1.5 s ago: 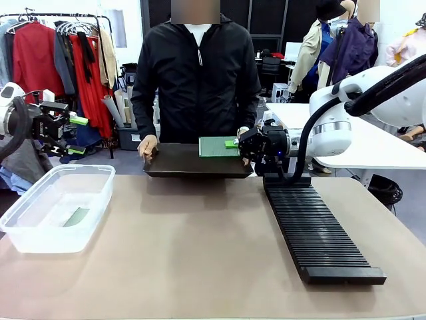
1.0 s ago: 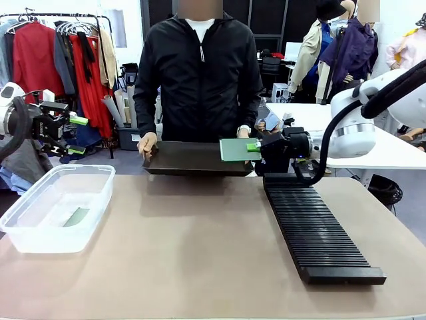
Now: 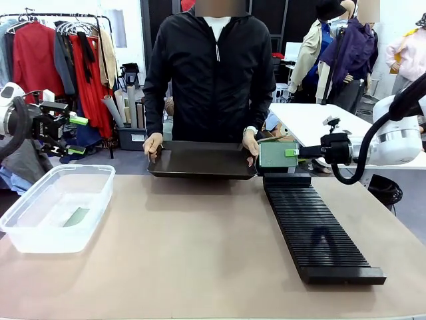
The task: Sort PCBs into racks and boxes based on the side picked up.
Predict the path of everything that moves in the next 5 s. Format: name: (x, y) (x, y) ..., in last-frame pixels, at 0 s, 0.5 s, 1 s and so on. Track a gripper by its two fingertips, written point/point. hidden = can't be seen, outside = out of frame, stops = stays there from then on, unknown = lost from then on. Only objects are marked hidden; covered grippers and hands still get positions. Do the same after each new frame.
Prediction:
green circuit board: (279, 154) (287, 161) (295, 169) (298, 178) (298, 181) (298, 181) (298, 181) (298, 181) (296, 183) stops
robot's right gripper: (285, 154)/(285, 154) (296, 162)/(296, 162) (301, 168)/(301, 168) (304, 177)/(304, 177) (305, 180)/(305, 181) (305, 180)/(305, 181) (304, 181)/(305, 181) (304, 180)/(304, 180) (302, 184)/(302, 184) stops

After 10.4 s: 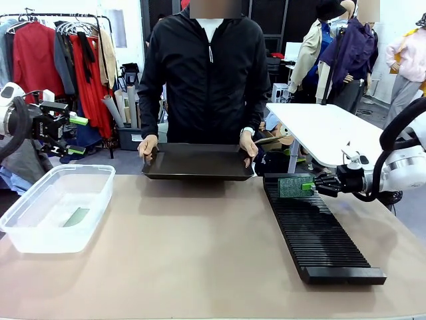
robot's right gripper: (302, 187)/(302, 187) (303, 187)/(303, 187) (302, 188)/(302, 188) (303, 188)/(303, 189) (304, 189)/(305, 189) (303, 187)/(306, 191) (306, 182)/(313, 193) (310, 176)/(320, 188) stops

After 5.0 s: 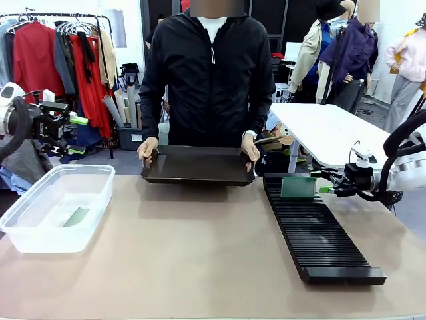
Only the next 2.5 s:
robot's right gripper: (311, 177)/(320, 189) (312, 173)/(323, 185) (324, 156)/(339, 164) (324, 154)/(345, 151) (326, 157)/(340, 139) (325, 162)/(334, 138)

